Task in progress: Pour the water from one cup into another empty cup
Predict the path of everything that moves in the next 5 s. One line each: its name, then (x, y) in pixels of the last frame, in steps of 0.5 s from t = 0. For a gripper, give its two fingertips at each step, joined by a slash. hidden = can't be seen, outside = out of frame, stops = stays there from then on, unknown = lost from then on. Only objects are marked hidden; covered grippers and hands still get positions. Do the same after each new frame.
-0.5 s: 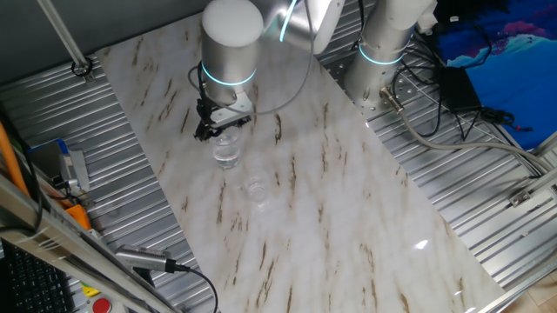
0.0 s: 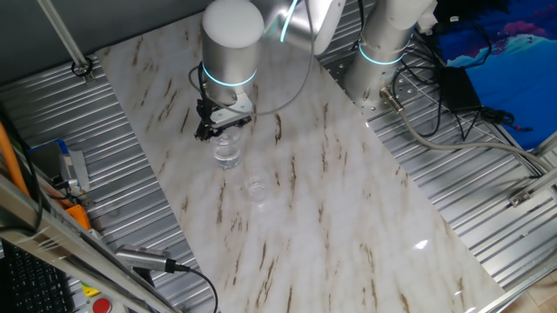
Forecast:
gripper: (240, 127)/(208, 140) (240, 128)/(209, 141) (241, 130)/(207, 144) (242, 123)/(209, 139) (250, 116)/(214, 132) (258, 130)/(222, 142) (256, 135)/(227, 138) (242, 135)/(240, 135) (219, 120)/(219, 120) (191, 112)/(191, 112) (188, 112)/(188, 112)

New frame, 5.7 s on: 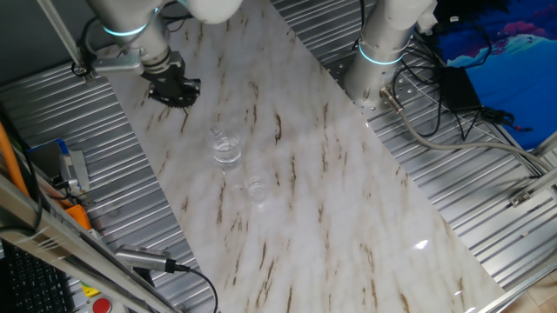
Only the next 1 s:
gripper: (188, 111)/(188, 111) (173, 101)/(173, 101) (159, 91)/(159, 91)

